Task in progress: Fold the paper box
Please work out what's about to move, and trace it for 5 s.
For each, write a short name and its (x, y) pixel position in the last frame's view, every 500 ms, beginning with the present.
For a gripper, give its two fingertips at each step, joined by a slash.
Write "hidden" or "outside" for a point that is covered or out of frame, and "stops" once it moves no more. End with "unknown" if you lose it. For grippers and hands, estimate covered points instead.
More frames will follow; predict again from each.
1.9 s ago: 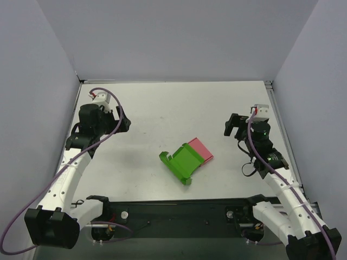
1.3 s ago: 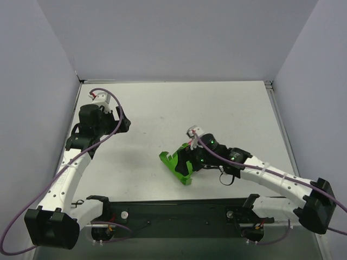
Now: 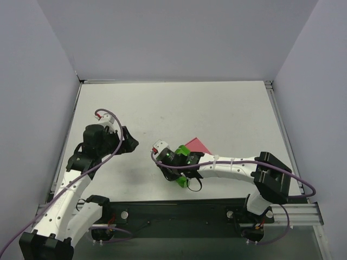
green paper box: (182, 163) (180, 162) (181, 159) (181, 159) (182, 159) (183, 164) (183, 167) (180, 167) (177, 167) (175, 166) (175, 161)
robot's left gripper: (122, 145)/(138, 142) (144, 165)/(157, 161) (154, 166)/(165, 161) (153, 163)/(164, 157) (154, 162)/(164, 155) (153, 161)/(164, 155) (148, 159)/(160, 153) (140, 159)/(153, 154) (139, 159)/(153, 157) (136, 148)/(151, 148) (143, 154)/(160, 156)
robot's right gripper: (166, 173)/(168, 171) (167, 169)/(167, 169) (168, 164)/(168, 164) (169, 163)/(169, 163) (168, 163)/(168, 163) (162, 169)/(173, 161) (183, 156)/(194, 152) (188, 156)/(197, 153) (185, 155)/(189, 154) (188, 150)/(188, 150) (192, 152)/(192, 152)

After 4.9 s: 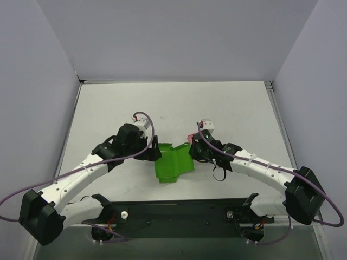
green paper box: (175, 161) (175, 158) (175, 158) (179, 156) (180, 175) (180, 181) (179, 183) (179, 182) (179, 174) (178, 167) (178, 164)
robot's left gripper: (144, 152)/(161, 154) (143, 160)/(159, 160) (156, 161)/(163, 161) (163, 159)/(163, 159) (167, 164)/(167, 164) (168, 171)/(168, 171) (168, 171)/(168, 171) (167, 172)/(167, 172) (143, 140)/(156, 147) (147, 159)/(161, 162) (152, 154)/(167, 155)
robot's right gripper: (190, 151)/(190, 151) (192, 151)/(192, 151) (192, 152)/(192, 152) (188, 149)/(200, 148) (188, 152)/(198, 143) (181, 156)/(187, 148) (180, 157)/(182, 154) (181, 155)/(181, 155) (190, 152)/(190, 152) (192, 149)/(192, 149) (193, 148)/(193, 148)

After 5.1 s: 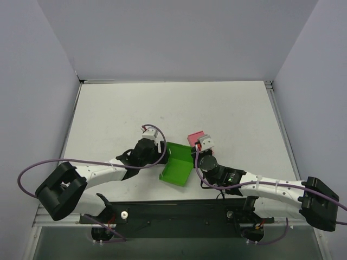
green paper box: (178, 164) (178, 164) (181, 170) (181, 177) (182, 180) (182, 181) (182, 181) (180, 181) (180, 178) stops
robot's left gripper: (155, 153)/(169, 155) (161, 149)/(169, 150) (166, 152)/(166, 152) (169, 157)/(169, 157) (168, 161)/(168, 161) (168, 161)/(168, 161) (168, 161)/(168, 161) (167, 160)/(167, 161) (163, 148)/(171, 154) (166, 161)/(173, 164) (167, 163)/(174, 166)
robot's right gripper: (193, 148)/(193, 148) (193, 149)/(193, 149) (197, 150)/(197, 150) (189, 153)/(200, 144) (185, 168)/(190, 161) (187, 166)/(192, 159) (190, 167)/(194, 162) (191, 165)/(191, 165) (193, 162)/(193, 162) stops

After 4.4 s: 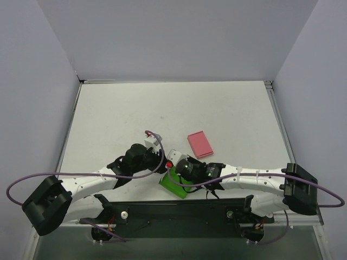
robot's left gripper: (165, 161)/(173, 165) (166, 163)/(174, 165) (170, 162)/(177, 165) (173, 163)/(180, 165) (170, 159)/(178, 162) (168, 147)/(177, 148) (173, 149)/(181, 150) (175, 150)/(182, 150) (176, 153)/(180, 153) (174, 157)/(177, 158) (173, 159)/(176, 160)

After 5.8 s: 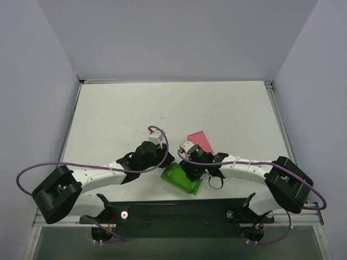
green paper box: (182, 178) (173, 180) (169, 179) (173, 174) (174, 175) (175, 174) (174, 173) (174, 173) (176, 174) stops
robot's left gripper: (171, 157)/(174, 158) (168, 152)/(173, 153) (165, 150)/(174, 152) (167, 152)/(175, 152) (168, 150)/(176, 150) (171, 152)/(175, 152) (173, 152)/(176, 152) (173, 153)/(176, 153) (173, 155)/(176, 155) (172, 155)/(175, 156) (169, 156)/(175, 157)
robot's right gripper: (188, 175)/(192, 171) (188, 174)/(188, 174) (186, 163)/(186, 163) (188, 161)/(188, 161) (187, 161)/(187, 161) (186, 163)/(187, 161) (184, 168)/(188, 161) (180, 173)/(190, 162) (177, 170)/(185, 163) (180, 171)/(185, 166) (182, 171)/(185, 169)

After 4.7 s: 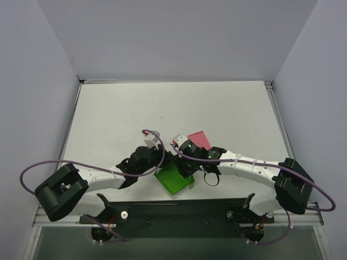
green paper box: (176, 175) (175, 178) (176, 178) (176, 177) (176, 175) (176, 175) (175, 175) (175, 175) (177, 177) (178, 179) (178, 182)
robot's left gripper: (172, 156)/(175, 156) (166, 156)/(175, 158) (149, 150)/(160, 150) (156, 153)/(166, 155) (161, 153)/(169, 155) (152, 146)/(161, 148) (149, 135)/(160, 137) (152, 138)/(162, 142) (157, 145)/(166, 150) (159, 150)/(167, 156) (159, 153)/(167, 159)
robot's right gripper: (180, 171)/(185, 167) (183, 171)/(186, 168) (184, 170)/(186, 167) (184, 168)/(186, 166) (185, 166)/(186, 164) (184, 166)/(186, 164) (185, 166)/(186, 163) (183, 167)/(185, 164) (184, 165)/(185, 162) stops

